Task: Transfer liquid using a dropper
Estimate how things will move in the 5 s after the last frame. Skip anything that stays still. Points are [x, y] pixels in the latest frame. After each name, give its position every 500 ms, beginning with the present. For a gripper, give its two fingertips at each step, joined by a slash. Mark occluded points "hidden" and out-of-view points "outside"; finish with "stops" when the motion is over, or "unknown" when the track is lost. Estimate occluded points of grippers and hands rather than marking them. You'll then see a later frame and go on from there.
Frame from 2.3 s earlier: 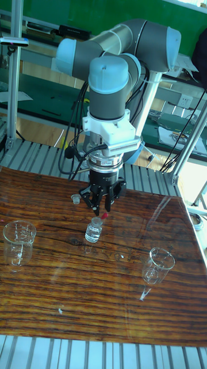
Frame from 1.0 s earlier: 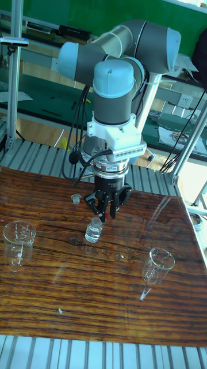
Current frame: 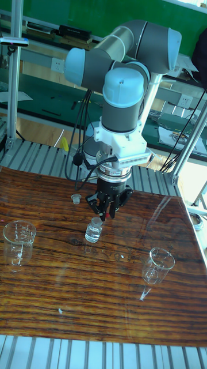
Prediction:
black two-finger gripper: [103, 221]/[113, 218] [104, 221]/[112, 218] [105, 221]/[112, 218] [105, 221]/[112, 218] [106, 221]/[112, 219] [107, 221]/[111, 220] [108, 220]/[111, 219] [107, 220]/[111, 219] [105, 220]/[111, 218] [103, 220]/[111, 217] [103, 220]/[112, 217]

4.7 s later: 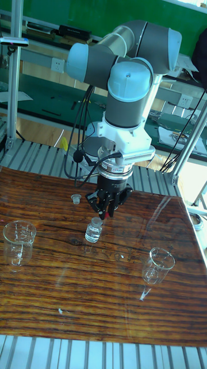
black two-finger gripper: [103, 220]/[111, 217] [103, 220]/[113, 217] [102, 220]/[113, 216] [100, 218]/[112, 215] [99, 216]/[111, 212] [98, 212]/[110, 208] [107, 216]/[118, 212] [114, 220]/[123, 217] [122, 226]/[125, 224] [126, 230]/[125, 228] [126, 230]/[125, 227]

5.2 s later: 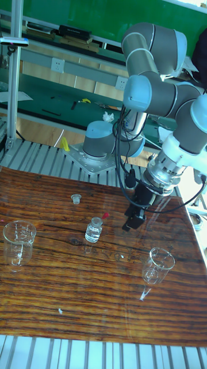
black two-finger gripper: [126, 231]/[125, 227] [138, 232]/[137, 229] [147, 234]/[147, 230] [136, 231]/[135, 222] [125, 227]/[124, 215] [115, 224]/[114, 211] [110, 223]/[109, 211] [106, 224]/[105, 213] [104, 224]/[103, 214] [102, 224]/[101, 216] [102, 225]/[101, 216]

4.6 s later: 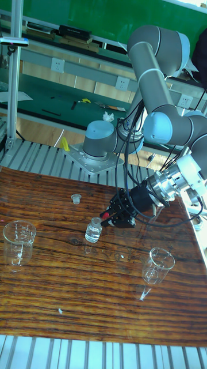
glass dropper with red bulb: [98, 226] [98, 226] [98, 225] [99, 225] [99, 224] [99, 222] [100, 219] [101, 216] [102, 213] [104, 209] [104, 204]
black two-finger gripper: [102, 224]/[101, 216] [102, 225]/[101, 217] [102, 225]/[101, 217] [101, 224]/[100, 218] [101, 223]/[100, 218] [101, 220]/[100, 217] [102, 218]/[101, 214] [103, 215]/[102, 211] [105, 212]/[104, 208] [106, 208]/[106, 205] [106, 203]/[105, 200]

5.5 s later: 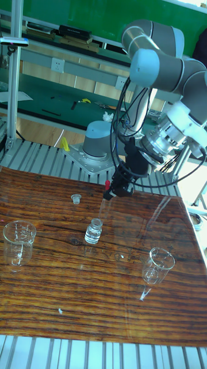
glass dropper with red bulb: [103, 200] [120, 204] [136, 209] [147, 213] [154, 216] [160, 219] [163, 223] [163, 229] [163, 235] [163, 239] [163, 243]
black two-finger gripper: [106, 198]/[105, 196] [121, 203]/[121, 201] [137, 208]/[137, 206] [147, 211]/[148, 209] [153, 214]/[156, 213] [159, 217]/[164, 216] [162, 221]/[167, 220] [162, 227]/[167, 226] [162, 232]/[167, 231] [162, 237]/[167, 236] [162, 241]/[167, 240]

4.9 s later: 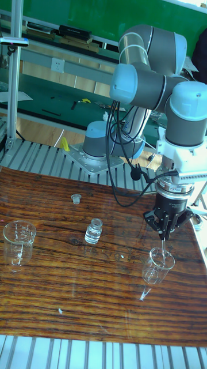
glass dropper with red bulb: [163, 242] [163, 247] [162, 252] [162, 256] [160, 256] [159, 255] stops
black two-finger gripper: [162, 240]/[167, 239] [162, 245]/[167, 245] [161, 251]/[166, 250] [161, 255]/[165, 254] [159, 254]/[164, 253] [158, 253]/[163, 252] [158, 252]/[162, 251] [157, 252]/[162, 251] [156, 252]/[161, 251] [156, 252]/[162, 251] [155, 251]/[163, 250]

